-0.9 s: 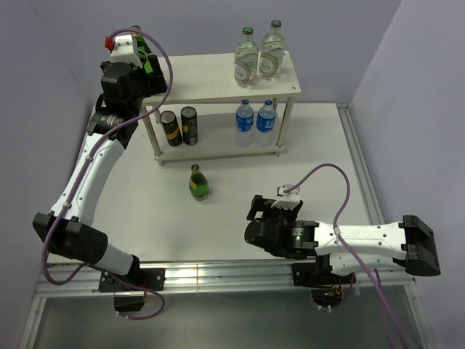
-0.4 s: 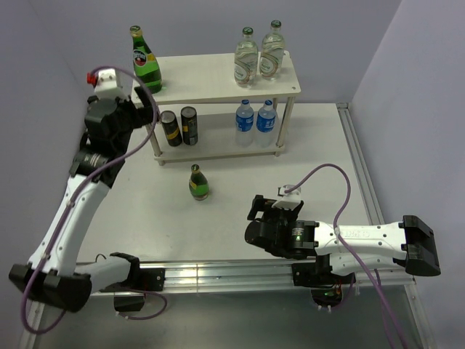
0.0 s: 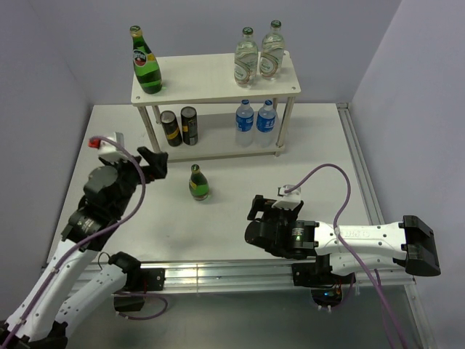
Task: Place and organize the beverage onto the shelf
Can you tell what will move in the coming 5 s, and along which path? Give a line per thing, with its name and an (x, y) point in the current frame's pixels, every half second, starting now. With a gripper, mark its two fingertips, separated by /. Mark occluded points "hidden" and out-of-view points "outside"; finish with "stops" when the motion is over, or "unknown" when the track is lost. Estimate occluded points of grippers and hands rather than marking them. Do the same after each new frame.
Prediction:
green glass bottle: (198, 184) (198, 184) (198, 183) (199, 180) hidden hidden hidden hidden hidden hidden (177, 62)
robot's left gripper: (142, 157)/(167, 153) (176, 198)/(197, 195) (182, 192)/(203, 190) (188, 183)/(210, 181) (192, 178)/(211, 176) (192, 176)/(210, 175) (185, 153)/(206, 152) (174, 88)/(200, 85) (171, 72)/(194, 70) (168, 64)/(191, 61) (166, 66)/(189, 63)

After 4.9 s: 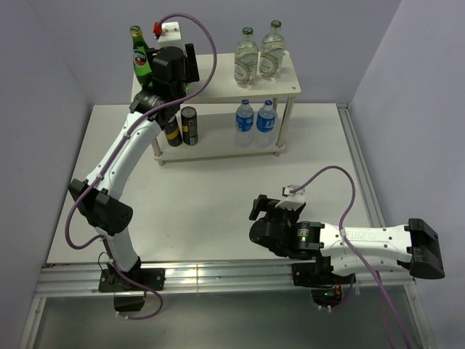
robot's left gripper: (166, 66)/(189, 63) (166, 66)/(189, 63) (168, 65)/(191, 62) (167, 65)/(193, 60) (165, 77)/(193, 73) (166, 93)/(195, 89) (159, 151)/(188, 149) (127, 151)/(158, 148) (118, 149)/(149, 146) stops
robot's right gripper: (256, 200)/(281, 204) (256, 200)/(281, 204) (256, 200)/(281, 204) (256, 200)/(281, 204) (256, 200)/(281, 204) (256, 200)/(282, 204) (256, 200)/(282, 204) (254, 182)/(282, 185) (268, 153)/(299, 153) (276, 157)/(306, 156) (275, 158)/(305, 157)

